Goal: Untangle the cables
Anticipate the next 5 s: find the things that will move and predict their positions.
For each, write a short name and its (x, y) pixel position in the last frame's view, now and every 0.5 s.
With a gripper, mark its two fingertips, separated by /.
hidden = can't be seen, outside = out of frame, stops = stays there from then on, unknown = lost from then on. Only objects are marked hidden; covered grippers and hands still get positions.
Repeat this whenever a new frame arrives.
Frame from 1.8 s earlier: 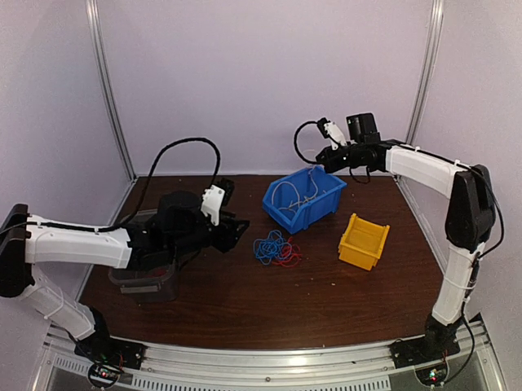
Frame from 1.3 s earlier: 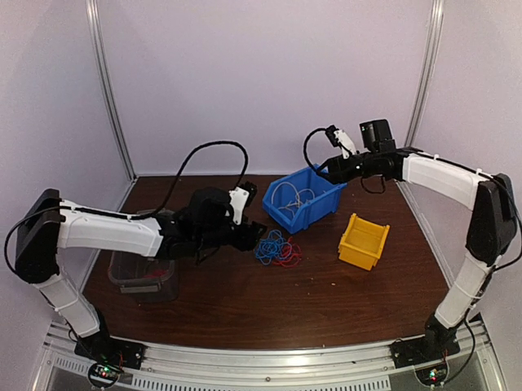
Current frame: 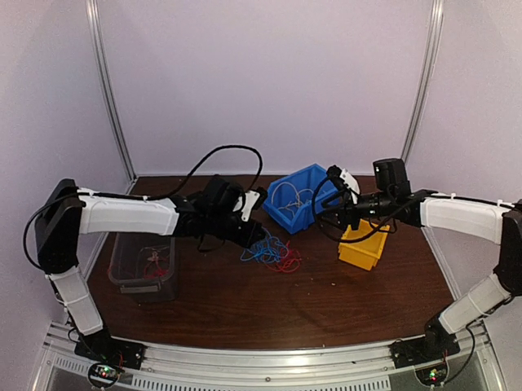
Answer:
red cable: (286, 260) (281, 264) (278, 267) (280, 268) (279, 269) (278, 268) (278, 247) (282, 209) (294, 177) (288, 209) (287, 211)
short blue cable: (264, 248) (258, 261) (254, 273) (253, 275) (252, 275) (252, 276) (254, 275) (257, 273) stops
long blue cable: (264, 249) (257, 263) (252, 275) (251, 277) (250, 277) (251, 277) (252, 277) (255, 275) stops
long blue cable: (263, 251) (256, 264) (250, 276) stops
robot's left gripper: (264, 237)/(264, 237) (238, 239)/(253, 245) (260, 247)/(272, 251) (265, 256)/(273, 258) (267, 255)/(275, 257) (267, 255)/(275, 257) (266, 258)/(273, 260) (265, 262)/(271, 264) (257, 253)/(268, 258) (252, 215)/(263, 224) (263, 223)/(272, 229)
robot's right gripper: (316, 217)/(322, 206) (299, 256)/(302, 242) (299, 274)/(299, 261) (295, 275)/(296, 264) (291, 271)/(291, 264) (290, 272)/(290, 268) (290, 232)/(290, 232) (299, 141)/(299, 141) (312, 129)/(312, 129) (306, 180)/(306, 179) (302, 180)/(302, 180)

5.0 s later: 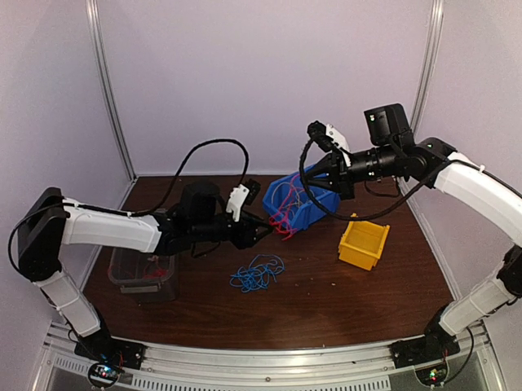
red cable: (287, 211) (292, 205) (291, 187) (285, 185) (280, 201) (256, 187) (254, 180) (263, 183) stops
robot's left gripper: (264, 223)/(273, 230) (275, 233)/(275, 234) (261, 218)/(261, 218) (229, 183)/(229, 183) (245, 190)/(245, 190) (227, 182)/(227, 182) (242, 175)/(242, 175) (251, 171)/(251, 171) (254, 172)/(254, 172) (240, 152)/(240, 152) (225, 150)/(225, 150)
robot's right gripper: (302, 180)/(302, 180) (305, 180)/(305, 180) (346, 131)/(346, 131) (342, 167)/(342, 167) (331, 186)/(337, 177) (325, 230)/(319, 211) (288, 205)/(291, 194) (270, 197)/(276, 185) (267, 185)/(268, 184) (281, 210)/(281, 210) (293, 200)/(293, 200)

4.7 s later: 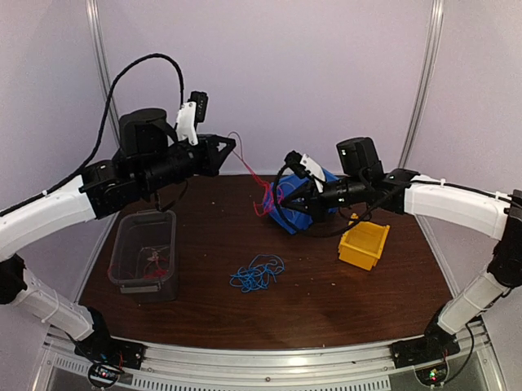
red cable: (261, 187) (263, 181) (260, 190) (265, 192) (269, 191) (271, 193) (272, 200) (292, 194) (292, 184) (293, 183) (285, 173)
robot's left gripper: (233, 142)/(233, 142) (213, 141)/(213, 141) (221, 142)/(221, 142) (249, 161)/(249, 161) (253, 162)/(253, 162) (253, 163)/(253, 163) (246, 160)/(246, 160) (244, 189)/(255, 195) (270, 197)/(282, 207) (282, 205)/(289, 210) (258, 215)/(258, 215)
robot's right gripper: (284, 204)/(284, 204) (297, 210)/(298, 205) (294, 226)/(296, 217) (278, 213)/(283, 202) (270, 214)/(273, 209) (286, 203)/(286, 200) (289, 206)/(289, 206) (305, 151)/(305, 151) (305, 153)/(305, 153) (304, 152)/(304, 152) (326, 123)/(326, 123)

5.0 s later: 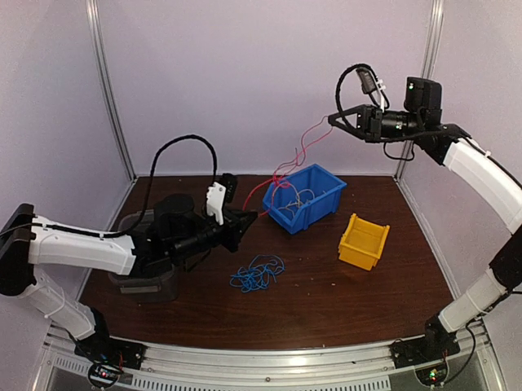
red cable: (284, 171) (256, 166) (229, 161) (157, 183) (154, 231) (158, 260) (157, 265) stops
short blue cable: (258, 273) (258, 273) (258, 273) (258, 273) (258, 273) (258, 273) (258, 273) (258, 273) (258, 273) (257, 266) (259, 226)
long blue cable: (256, 275) (256, 275) (256, 275) (256, 275) (256, 275) (256, 275) (256, 275) (256, 275) (256, 275) (256, 271) (257, 243)
long blue cable: (253, 277) (253, 277) (253, 277) (253, 277) (253, 277) (253, 277) (253, 277) (253, 277) (253, 277) (253, 275) (257, 257)
robot's left gripper: (255, 214)/(255, 214) (215, 216)/(215, 216) (163, 157)/(163, 157) (127, 143)/(127, 143) (129, 193)/(129, 193) (140, 248)/(140, 248) (141, 216)/(166, 213) (171, 198)/(194, 197) (177, 197)/(199, 197) (178, 200)/(199, 199) (214, 215)/(233, 221)
robot's right gripper: (329, 120)/(329, 120) (386, 93)/(386, 93) (313, 137)/(313, 137) (195, 197)/(195, 197) (176, 225)/(182, 219) (239, 217)/(243, 207) (282, 250)/(283, 238) (275, 255)/(273, 245) (269, 274)/(265, 263) (264, 265)/(264, 265) (267, 216)/(267, 216)

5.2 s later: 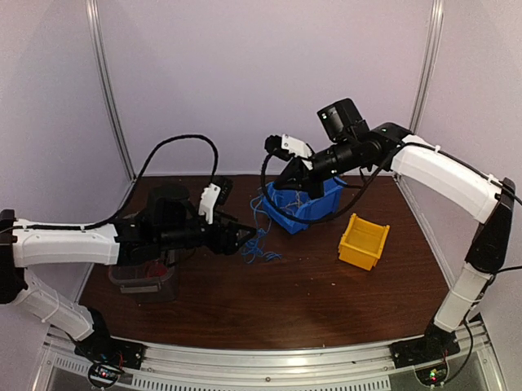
short blue cable: (260, 212) (298, 152) (297, 160) (294, 172) (285, 179) (255, 170) (256, 171) (256, 172) (254, 163) (247, 157) (248, 158)
long blue cable: (258, 233) (290, 189) (290, 196) (288, 206) (283, 210) (259, 208) (262, 210) (262, 209) (259, 208) (255, 200) (256, 197)
long blue cable: (259, 251) (285, 228) (286, 237) (286, 242) (280, 243) (241, 256) (277, 272) (287, 275) stops
robot's left gripper: (237, 221)/(254, 231) (270, 246)/(272, 247) (257, 219)/(269, 228) (286, 193)/(300, 196) (279, 188)/(279, 188) (259, 154)/(259, 154) (261, 160)/(261, 160) (262, 160)/(262, 160) (258, 151)/(258, 151) (246, 138)/(246, 138) (251, 141)/(251, 141)
robot's right gripper: (275, 188)/(275, 188) (310, 135)/(310, 135) (316, 135)/(316, 135) (307, 152)/(307, 152) (308, 182)/(315, 175) (298, 222)/(299, 211) (286, 207)/(285, 195) (280, 207)/(280, 206) (279, 224)/(278, 212) (265, 230)/(263, 218) (257, 215)/(260, 209)

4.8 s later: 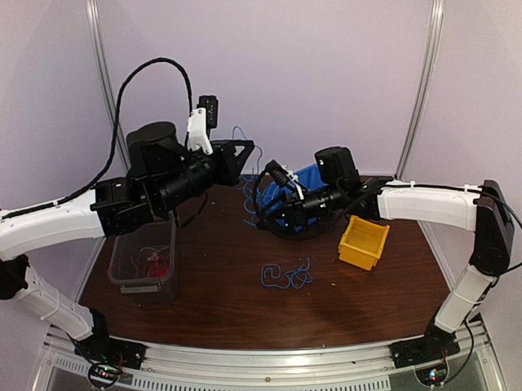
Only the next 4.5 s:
short blue cable: (249, 160) (247, 156) (238, 149) (199, 90) (214, 100) (293, 151) (346, 191) (362, 236) (363, 242) (363, 242)
long blue cable: (256, 199) (255, 194) (254, 201) (280, 238) (293, 262) stops
robot's left gripper: (251, 144)/(251, 144) (251, 140)/(251, 140) (244, 133)/(244, 133) (208, 77)/(208, 77) (219, 74)/(219, 74) (301, 139)/(301, 139) (356, 182)/(356, 182) (363, 228)/(373, 232) (339, 187)/(355, 194) (261, 197)/(281, 203)
robot's right gripper: (258, 225)/(260, 215) (256, 213)/(263, 206) (262, 217)/(262, 216) (298, 244)/(298, 244) (309, 251)/(312, 243) (355, 203)/(361, 197) (408, 183)/(417, 182) (406, 186)/(414, 185) (379, 197)/(386, 192) (320, 254)/(323, 243)

